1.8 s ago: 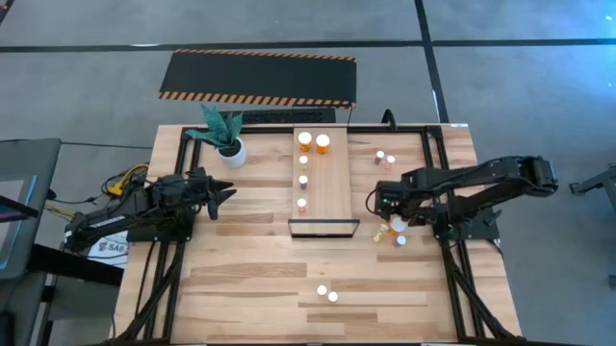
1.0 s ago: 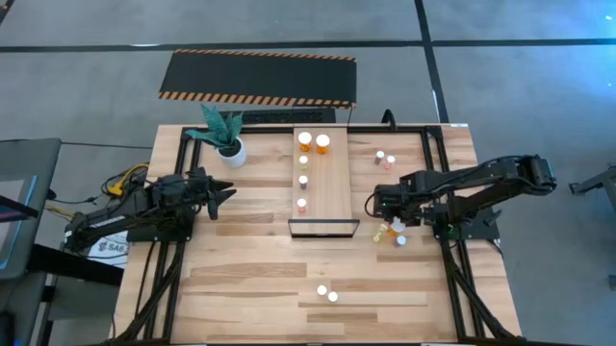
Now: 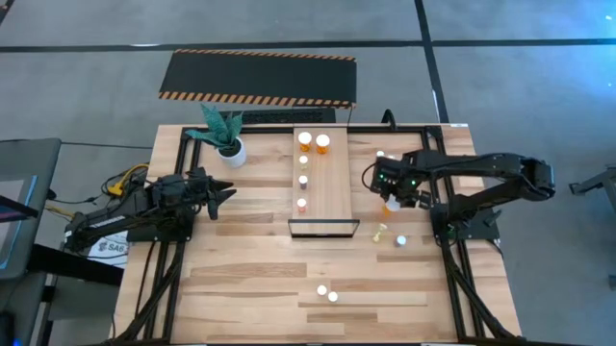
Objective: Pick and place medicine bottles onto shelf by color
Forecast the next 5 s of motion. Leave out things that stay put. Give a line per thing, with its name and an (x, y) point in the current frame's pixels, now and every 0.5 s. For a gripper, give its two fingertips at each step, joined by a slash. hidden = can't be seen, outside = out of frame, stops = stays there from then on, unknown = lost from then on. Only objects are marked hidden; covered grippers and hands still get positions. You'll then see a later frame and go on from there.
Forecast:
large orange bottle with white cap: (391, 207) (378, 189) (365, 172) (356, 159) (350, 151) (347, 149) hidden hidden hidden hidden hidden
robot's right gripper: (384, 202)/(397, 206) (374, 189)/(387, 192) (358, 172)/(370, 171) (349, 162)/(359, 158) (346, 154)/(354, 145) (342, 148)/(347, 138) (341, 148)/(344, 137) stops

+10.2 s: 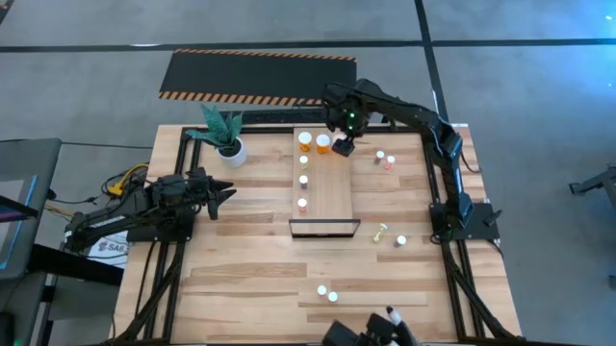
robot's right gripper: (347, 153)/(355, 138) (368, 157)/(380, 146) (380, 185)/(398, 189) (370, 203)/(386, 211) (374, 212)/(390, 221) (373, 218)/(388, 228) (374, 222)/(389, 233) (371, 224)/(385, 234) (371, 224)/(385, 234) (375, 228)/(382, 233) (373, 223)/(381, 228)

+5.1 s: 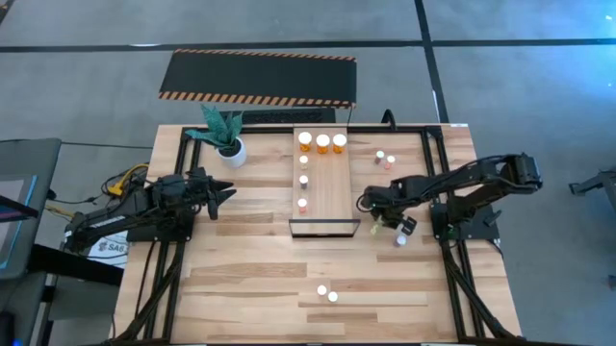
small yellow bottle with white cap: (376, 226) (380, 202) (376, 175) hidden (346, 162) (338, 164) (335, 163) (333, 166) stops
robot's right gripper: (373, 220)/(381, 225) (378, 197)/(384, 200) (372, 166)/(379, 168) (357, 156)/(364, 155) (341, 158)/(348, 157) (335, 160)/(341, 159) (330, 159)/(337, 157) (329, 163)/(335, 161) stops

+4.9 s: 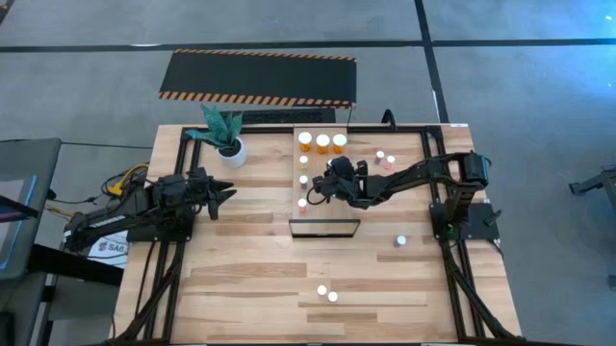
robot's right gripper: (326, 163)/(334, 160) (326, 161)/(333, 159) (326, 161)/(334, 158) (324, 161)/(336, 158) (323, 162)/(336, 158) (328, 165)/(341, 161) (330, 170)/(342, 168) (334, 171)/(348, 171) (329, 173)/(343, 172) (326, 166)/(341, 165) (327, 167)/(341, 166)

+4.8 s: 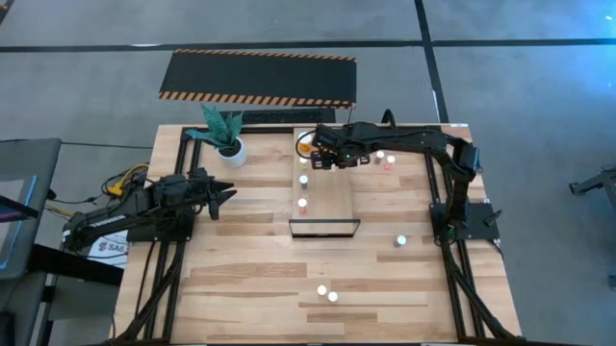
robot's right gripper: (326, 165)/(340, 164) (326, 165)/(340, 164) (325, 168)/(337, 167) (325, 166)/(336, 165) (325, 165)/(335, 165) (322, 164)/(331, 163) (318, 162)/(327, 161) (316, 162)/(324, 160) stops

